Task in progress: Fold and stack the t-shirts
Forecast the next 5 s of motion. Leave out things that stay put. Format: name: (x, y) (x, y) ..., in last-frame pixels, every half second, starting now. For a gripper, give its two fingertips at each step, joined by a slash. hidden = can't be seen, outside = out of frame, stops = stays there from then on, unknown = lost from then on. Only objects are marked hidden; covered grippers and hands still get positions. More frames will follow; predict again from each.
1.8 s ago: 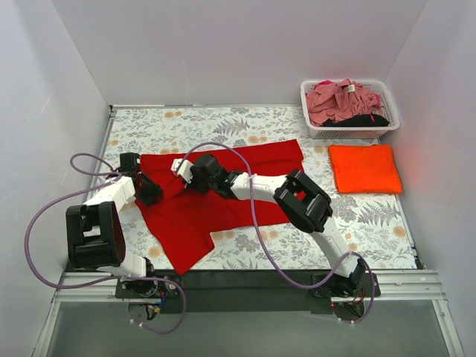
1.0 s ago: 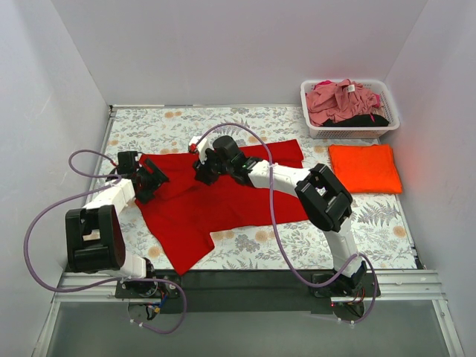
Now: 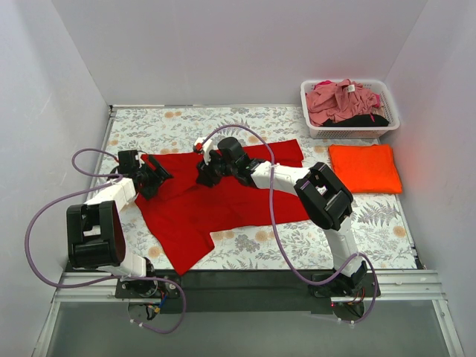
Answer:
robot's left gripper: (162, 190)/(173, 177) (162, 199)/(168, 193) (163, 200)/(163, 200) (163, 201)/(163, 201) (152, 198)/(158, 191) (147, 165)/(151, 160) (145, 164)/(149, 159) (142, 164)/(152, 154) (201, 149)/(215, 150) (240, 159)/(248, 164) (247, 161)/(252, 165)
robot's right gripper: (195, 182)/(199, 175) (194, 183)/(198, 176) (194, 182)/(198, 179) (188, 186)/(191, 185) (205, 174)/(210, 173) (268, 146)/(274, 146) (294, 154)/(301, 157) (298, 153)/(305, 156) (297, 152)/(300, 154) stops

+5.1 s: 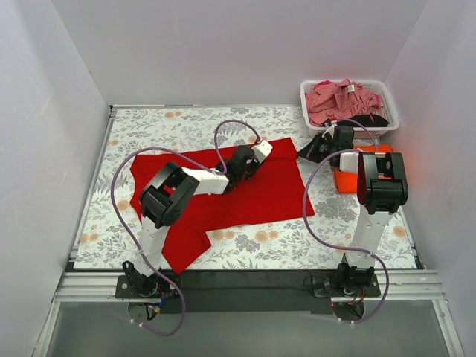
robot's left gripper: (247, 160)/(252, 165) (247, 159)/(251, 163) (247, 158)/(252, 162) (240, 164)/(246, 169) (232, 168)/(238, 172) (230, 168)/(235, 172) (227, 165)/(234, 169) (182, 159)/(190, 156) (150, 178)/(157, 173) (149, 178)/(157, 173) (147, 158)/(153, 154)
robot's right gripper: (297, 153)/(297, 153) (296, 152)/(300, 154) (297, 153)/(298, 154) (298, 154)/(298, 154) (297, 151)/(297, 151) (298, 147)/(298, 147) (289, 150)/(295, 151) (278, 154)/(283, 153) (289, 164)/(293, 164) (295, 162)/(299, 162) (286, 138)/(291, 138)

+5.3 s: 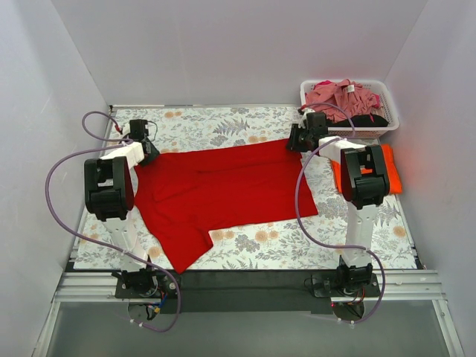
red t-shirt: (215, 193) (213, 188) (212, 184) (212, 184) (212, 184) (212, 184) (212, 184) (212, 184) (212, 184) (211, 180) (210, 174)
robot's left gripper: (148, 161)/(153, 157) (147, 151)/(153, 147) (137, 146)/(151, 134) (133, 203)/(145, 190) (145, 217)/(152, 208) (144, 221)/(151, 214) (147, 217)/(147, 217) (146, 217)/(146, 217) (146, 217)/(146, 217) (145, 210)/(145, 210) (143, 191)/(143, 191)
robot's right gripper: (286, 146)/(291, 146) (284, 135)/(290, 135) (285, 124)/(298, 123) (291, 159)/(307, 158) (289, 188)/(305, 186) (290, 187)/(305, 186) (299, 194)/(313, 193) (301, 204)/(312, 204) (307, 205)/(308, 205) (307, 193)/(307, 193) (304, 168)/(304, 168)

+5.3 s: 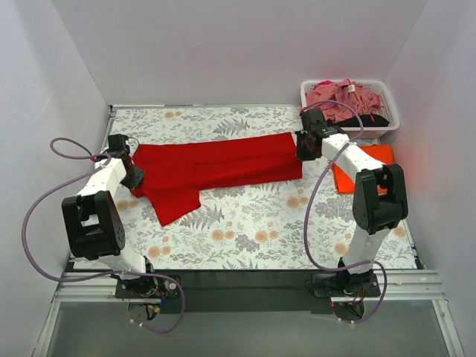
red t-shirt: (209, 170) (209, 170) (209, 170) (209, 170) (209, 170) (209, 170) (209, 170) (219, 171) (225, 171) stops
robot's left gripper: (140, 185)/(140, 185) (142, 183)/(142, 183) (142, 183)/(142, 183) (141, 186)/(142, 184) (130, 188)/(139, 173) (137, 206)/(146, 192) (138, 206)/(146, 192) (142, 204)/(149, 192) (152, 206)/(158, 194) (151, 201)/(155, 194) (152, 198)/(152, 198)
robot's right gripper: (301, 159)/(301, 159) (299, 160)/(299, 160) (297, 160)/(297, 160) (296, 157)/(298, 157) (295, 159)/(309, 161) (299, 174)/(310, 181) (296, 172)/(300, 175) (316, 177)/(316, 177) stops

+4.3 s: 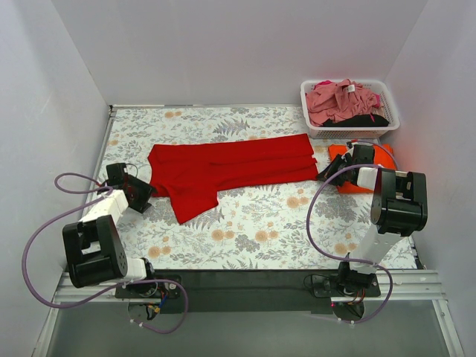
robot's left gripper: (151, 203)/(156, 193) (152, 200)/(154, 195) (142, 203)/(142, 203) (137, 209)/(144, 196) (155, 198)/(166, 185) (179, 229)/(191, 218) (184, 226)/(190, 221) (184, 205)/(184, 205) (180, 156)/(180, 156) stops
robot's right gripper: (318, 177)/(318, 177) (318, 177)/(318, 177) (320, 177)/(320, 177) (319, 175)/(325, 179) (279, 177)/(292, 177) (230, 207)/(240, 205) (215, 207)/(223, 206) (218, 201)/(218, 201) (214, 165)/(214, 165) (216, 158)/(217, 158) (220, 155)/(227, 157)

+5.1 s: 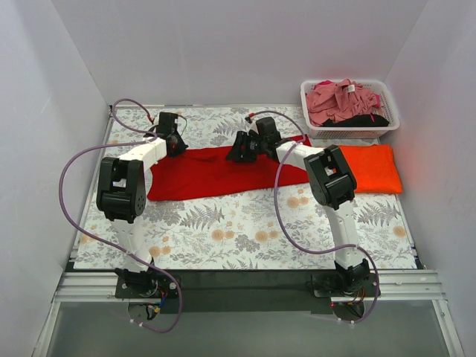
red t-shirt: (231, 168) (231, 168) (231, 168) (231, 168) (233, 172) (228, 176) (228, 176) (228, 176) (228, 176) (226, 178) (220, 182)
robot's left gripper: (182, 151)/(182, 151) (178, 153)/(184, 149) (154, 177)/(164, 167) (155, 198)/(158, 195) (150, 201)/(152, 197) (146, 180)/(153, 170) (184, 168)/(191, 161) (191, 161)/(196, 155) (182, 150)/(190, 143) (163, 202)/(169, 195) (148, 185)/(154, 179)
robot's right gripper: (226, 157)/(234, 159) (254, 161)/(266, 160) (287, 167)/(298, 169) (306, 173)/(312, 177) (310, 179)/(315, 184) (302, 162)/(308, 165) (261, 163)/(267, 163) (262, 167)/(268, 166) (277, 168)/(283, 168) (293, 175)/(299, 178) (283, 204)/(291, 205)

